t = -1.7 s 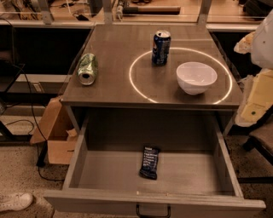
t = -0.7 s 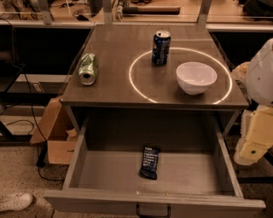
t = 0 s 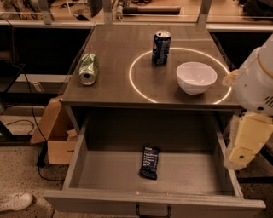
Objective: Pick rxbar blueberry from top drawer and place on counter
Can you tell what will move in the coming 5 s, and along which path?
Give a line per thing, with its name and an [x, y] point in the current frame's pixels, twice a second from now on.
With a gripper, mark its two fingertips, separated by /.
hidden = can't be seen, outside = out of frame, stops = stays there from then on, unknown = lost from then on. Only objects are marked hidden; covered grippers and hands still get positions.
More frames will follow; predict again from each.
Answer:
robot gripper with yellow fingers: [231, 166]/[223, 82] [211, 181]/[209, 102] [197, 189]/[200, 114] [187, 194]/[194, 123] [175, 192]/[187, 131] [165, 188]/[182, 135] [163, 188]/[182, 138] [161, 191]/[181, 144] [154, 190]/[178, 147] [148, 189]/[175, 150] [142, 186]/[171, 149]

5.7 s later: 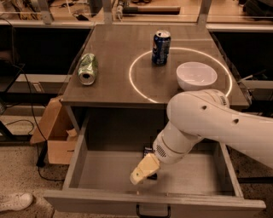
robot gripper with yellow fingers: [134, 181]/[167, 149] [127, 176]/[165, 149] [126, 173]/[165, 149] [122, 175]/[165, 155] [119, 173]/[165, 160] [120, 171]/[168, 162] [120, 169]/[168, 163] [120, 168]/[167, 164] [120, 165]/[169, 164] [122, 161]/[171, 164] [122, 158]/[171, 163]

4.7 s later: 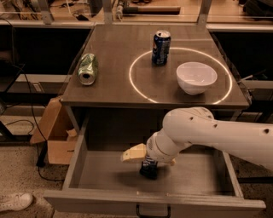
dark blue rxbar blueberry bar: [150, 163] [150, 163] [150, 163] [150, 163] [150, 163] [151, 163] [154, 162] [153, 162] [154, 158] [156, 153] [165, 146]
robot gripper with yellow fingers: [122, 159]/[172, 163] [121, 157]/[170, 163] [121, 155]/[169, 163] [122, 155]/[168, 163] [129, 157]/[168, 162] [136, 159]/[168, 162] [144, 160]/[165, 161] [144, 159]/[162, 161] [145, 155]/[163, 157] [148, 150]/[166, 152] [156, 142]/[174, 144]

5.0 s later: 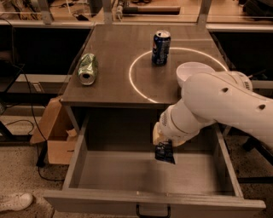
dark blue rxbar blueberry bar: [165, 146] [175, 145] [177, 144] [171, 128] [165, 115] [156, 103] [147, 92] [136, 80] [135, 76] stops
robot gripper with yellow fingers: [156, 142]/[174, 144] [165, 141]/[185, 143] [167, 140]/[187, 141] [161, 125]/[182, 126] [155, 111]/[175, 112] [146, 100]/[166, 101] [137, 89]/[157, 90] [126, 78]/[147, 79] [125, 74]/[145, 74] [124, 73]/[143, 73] [124, 74]/[142, 74]

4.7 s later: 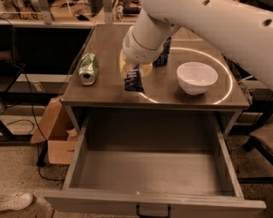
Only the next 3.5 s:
dark blue rxbar blueberry bar: [134, 76] [134, 74] [135, 72] [135, 71] [136, 76] [137, 81] [137, 83] [134, 83]
robot gripper with yellow fingers: [124, 75]/[142, 75] [124, 74]/[142, 73] [125, 71]/[143, 71] [126, 71]/[144, 71] [127, 76]/[144, 76] [127, 81]/[145, 81] [127, 83]/[145, 83] [125, 82]/[142, 83]

